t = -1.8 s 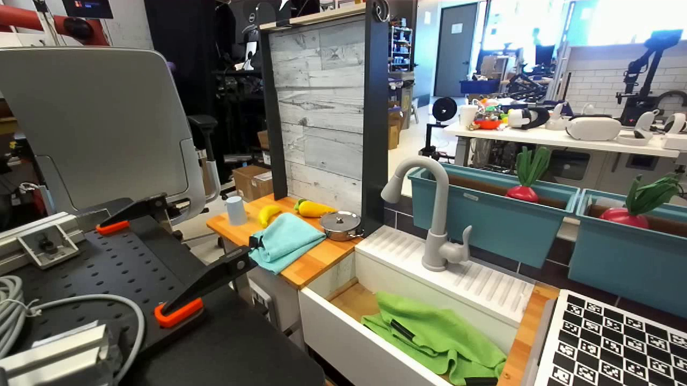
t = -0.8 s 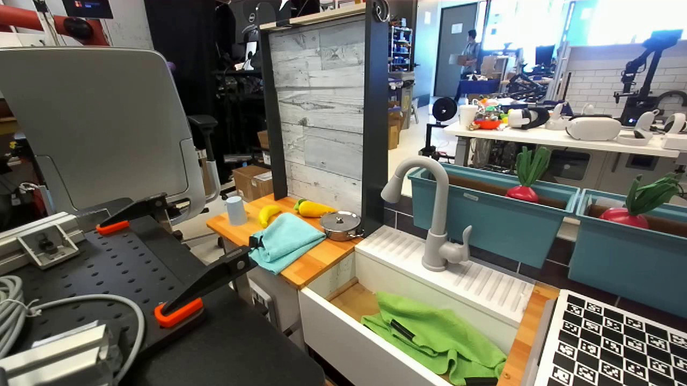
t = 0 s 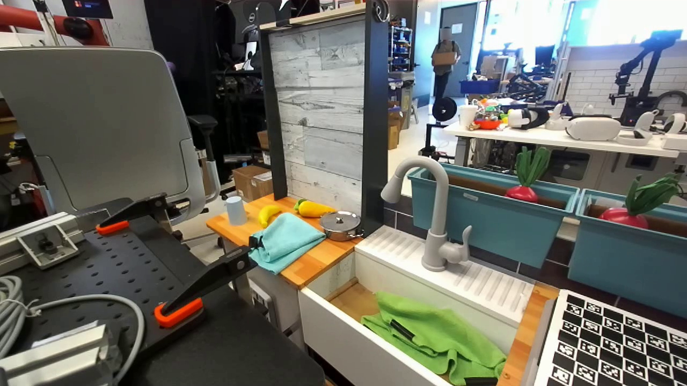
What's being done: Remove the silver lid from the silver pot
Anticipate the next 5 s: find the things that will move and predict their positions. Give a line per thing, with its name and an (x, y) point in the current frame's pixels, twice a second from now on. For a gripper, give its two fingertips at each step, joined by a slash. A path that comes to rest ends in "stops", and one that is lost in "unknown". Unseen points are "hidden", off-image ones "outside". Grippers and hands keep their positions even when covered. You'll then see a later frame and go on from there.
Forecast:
gripper: outside (239, 101)/(211, 96) (295, 168)/(275, 152) (324, 211)/(310, 191) (338, 225)/(330, 205) (339, 224)/(333, 206) (336, 229)/(332, 213) (334, 227)/(333, 221) (332, 223)/(332, 223) (338, 225)/(336, 217) (343, 225)/(340, 208)

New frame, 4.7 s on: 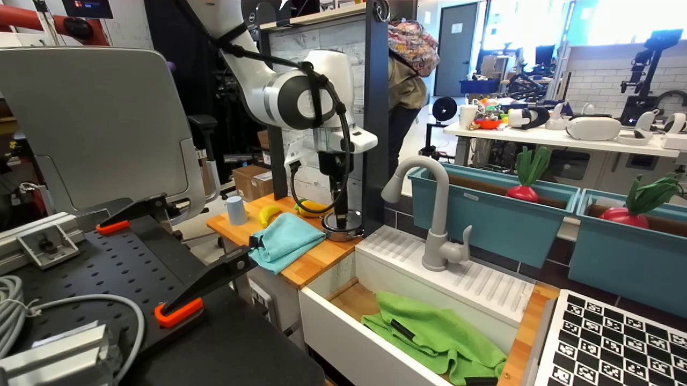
silver pot lid: (341, 221) (341, 221) (340, 221) (340, 221) (340, 221) (340, 220) (340, 220) (340, 221) (339, 218) (337, 214) (300, 215)
gripper: (341, 226)/(339, 213) (343, 225)/(341, 208) (344, 223)/(343, 215) (345, 218)/(345, 218) (346, 222)/(345, 215) (346, 222)/(344, 207) (343, 222)/(341, 207) (342, 225)/(341, 218) (341, 222)/(341, 219) (338, 215)/(337, 211) (302, 213)/(299, 209)

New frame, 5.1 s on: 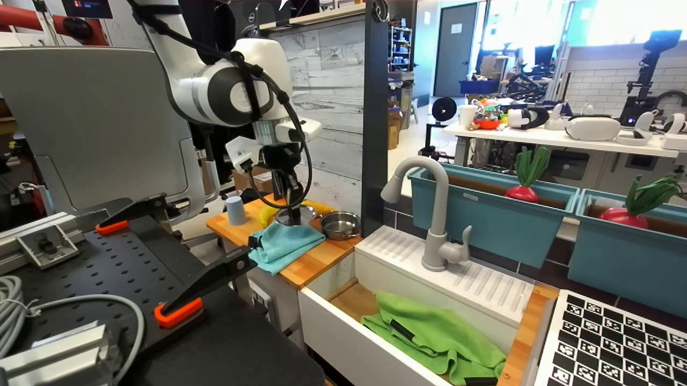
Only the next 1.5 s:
silver pot lid: (295, 216) (284, 230) (285, 234) (287, 237)
gripper: (296, 215)/(294, 212) (283, 229)/(280, 226) (293, 243)/(287, 236) (297, 241)/(283, 227)

